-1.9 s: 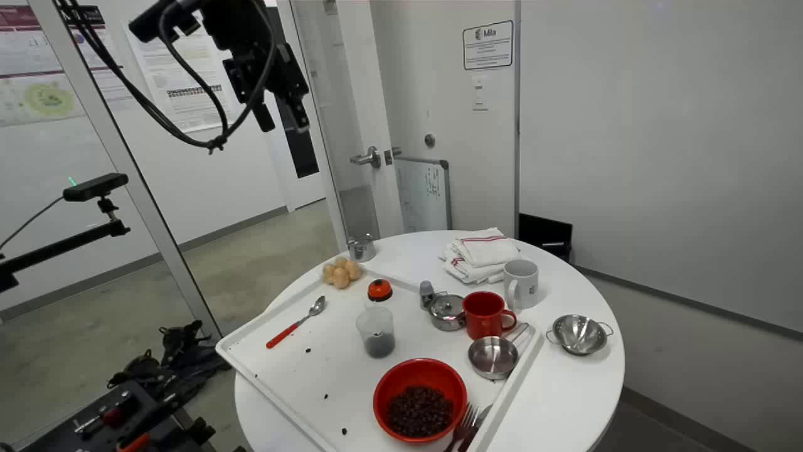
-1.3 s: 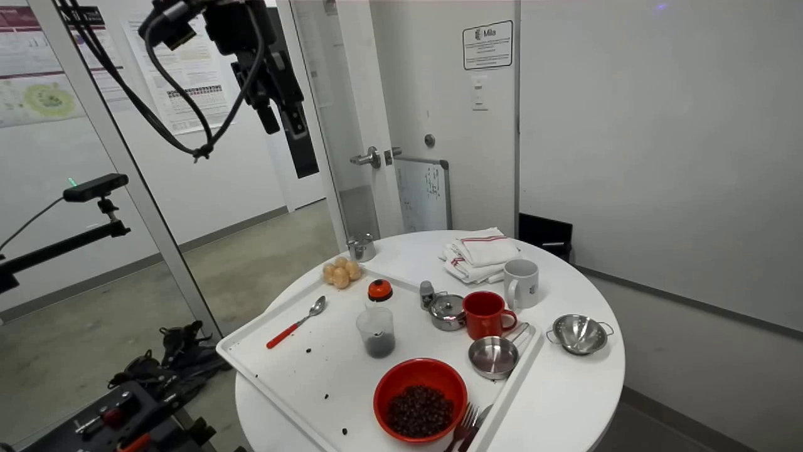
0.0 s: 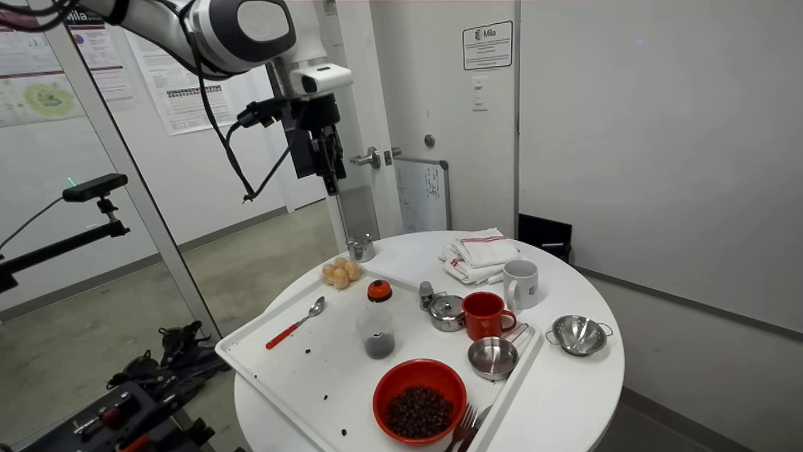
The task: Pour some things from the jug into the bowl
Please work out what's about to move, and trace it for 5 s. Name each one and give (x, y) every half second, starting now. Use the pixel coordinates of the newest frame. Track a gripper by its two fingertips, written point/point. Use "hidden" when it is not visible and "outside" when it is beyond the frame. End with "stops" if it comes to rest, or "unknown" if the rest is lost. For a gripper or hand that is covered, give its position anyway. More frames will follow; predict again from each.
gripper: (338, 194)/(344, 179) (320, 208)/(344, 194) (298, 236)/(333, 225) (306, 257)/(344, 246) (308, 259)/(347, 251) (325, 269)/(362, 263) (338, 282)/(375, 276) (341, 295)/(377, 289) (330, 307)/(366, 301) (338, 300)/(373, 293) (347, 298)/(383, 291)

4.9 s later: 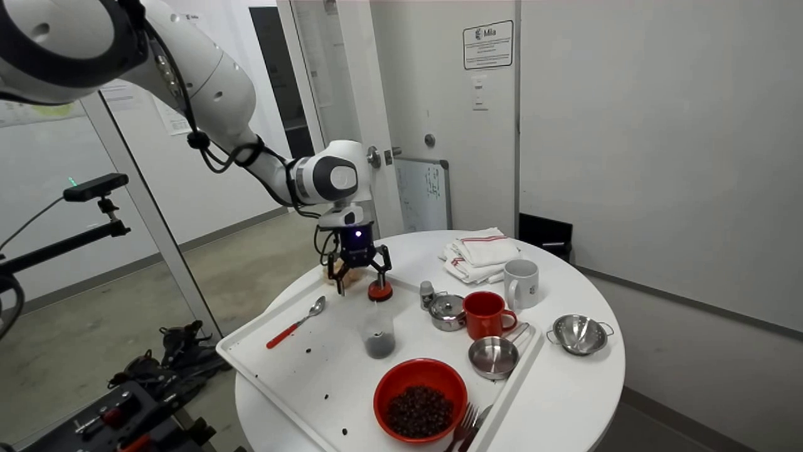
translucent plastic jug: (375, 331) (375, 331) (375, 332) (373, 333) (373, 333) (372, 333) (369, 326) (365, 306) (364, 308) (360, 316) (343, 332)
gripper: (345, 296)/(381, 289) (349, 304)/(385, 299) (355, 309)/(374, 306) (351, 309)/(376, 305) (336, 311)/(371, 305) (345, 316)/(363, 312) (349, 312)/(359, 310) (345, 289)/(355, 287) (343, 279)/(354, 279) (340, 289)/(351, 289) (325, 302)/(339, 302)

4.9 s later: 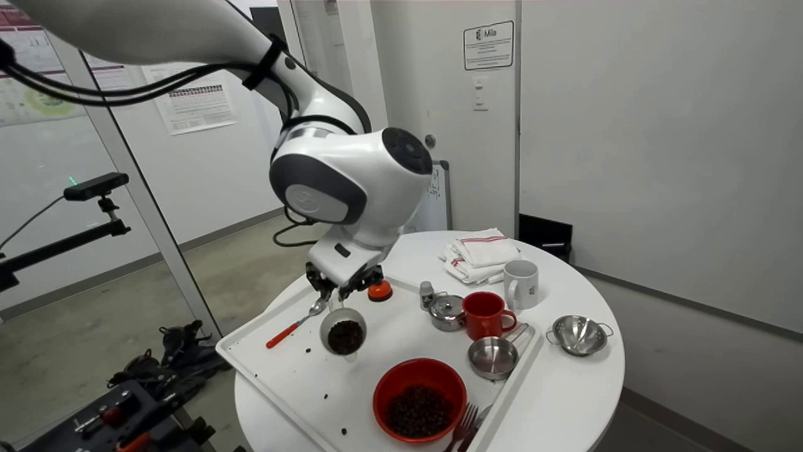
translucent plastic jug: (343, 330) (343, 341) (342, 327) (340, 307) (339, 286) (346, 300) (355, 318) (364, 336) (374, 336) stops
gripper: (326, 301)/(339, 301) (325, 311)/(339, 310) (319, 289)/(332, 286) (320, 284)/(333, 281) (313, 264)/(326, 262) (326, 261)/(339, 261) (331, 287)/(344, 286) (336, 312)/(348, 307) (344, 319)/(355, 311) (350, 314)/(361, 306) (344, 312)/(356, 305)

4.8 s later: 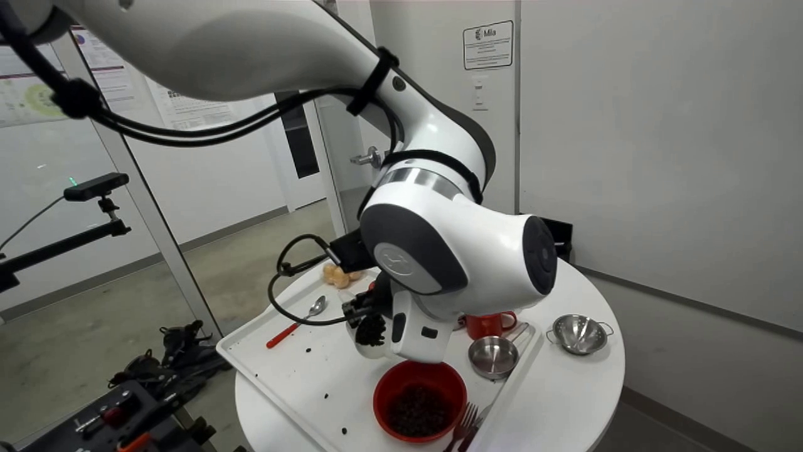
translucent plastic jug: (373, 333) (381, 330) (389, 327) (392, 318) (396, 317) (398, 319) (394, 320) (386, 323) (386, 326) (386, 328) (384, 343)
gripper: (345, 313)/(356, 306) (350, 309)/(363, 302) (358, 303)/(371, 296) (356, 293)/(369, 287) (356, 287)/(370, 281) (358, 287)/(372, 281) (364, 292)/(377, 286) (361, 298)/(372, 293) (358, 288)/(368, 284) (355, 297)/(364, 293) (355, 325)/(365, 321)

